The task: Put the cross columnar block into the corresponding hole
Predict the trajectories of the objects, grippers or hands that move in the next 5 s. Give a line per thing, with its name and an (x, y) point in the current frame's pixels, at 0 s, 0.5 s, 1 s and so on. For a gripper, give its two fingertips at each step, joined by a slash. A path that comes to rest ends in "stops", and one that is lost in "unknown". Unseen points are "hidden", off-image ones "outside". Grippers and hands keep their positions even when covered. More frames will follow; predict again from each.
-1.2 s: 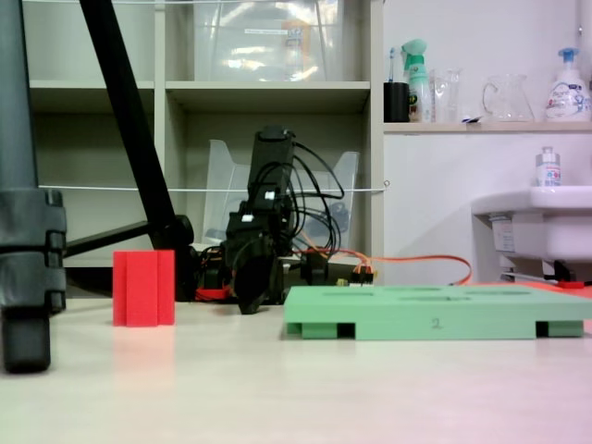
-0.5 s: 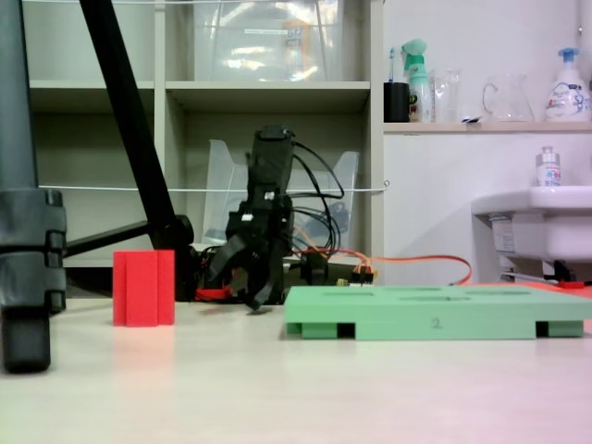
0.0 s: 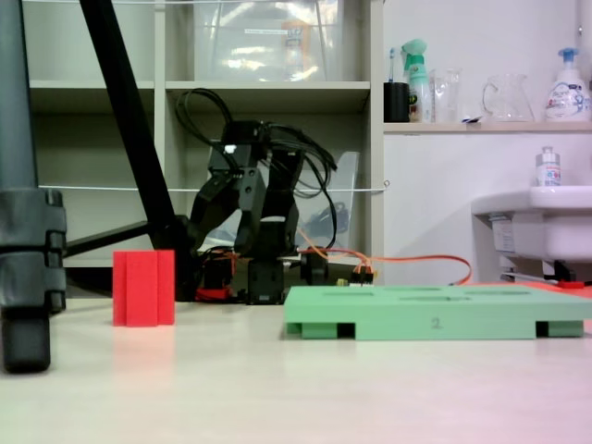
red cross-shaped block: (143, 288) (143, 288) (143, 288) (143, 288) (140, 287) (157, 281) (222, 235) (335, 221) (396, 228) (413, 233) (412, 238)
gripper: (197, 254)/(228, 255) (118, 214)/(178, 224) (105, 256)/(169, 263) (102, 272)/(166, 278) (106, 285)/(164, 288) (130, 268)/(182, 268) (196, 215)/(246, 215) (323, 211)/(371, 202) (373, 224)/(422, 202) (386, 226)/(437, 203) (381, 233)/(433, 217)

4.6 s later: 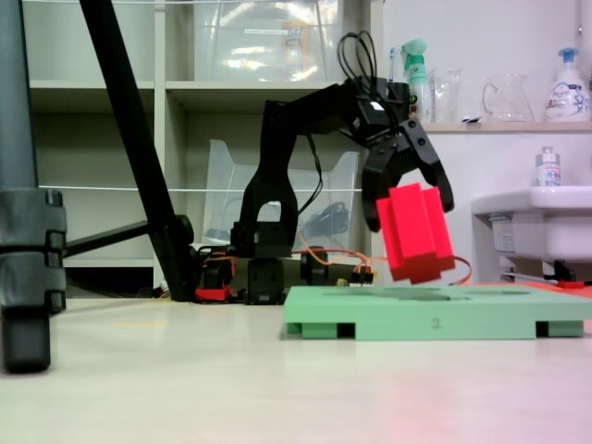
red cross-shaped block: (415, 233) (411, 239) (406, 246) (417, 252) (432, 258) (436, 269) (436, 282) (435, 290) stops
gripper: (386, 227)/(437, 205) (387, 229)/(439, 212) (379, 235)/(430, 221) (392, 253)/(446, 239) (404, 241)/(459, 227) (401, 239)/(456, 225) (411, 264)/(466, 253) (379, 196)/(440, 184) (282, 69)/(329, 93) (229, 166)/(243, 204) (242, 290)/(254, 316)

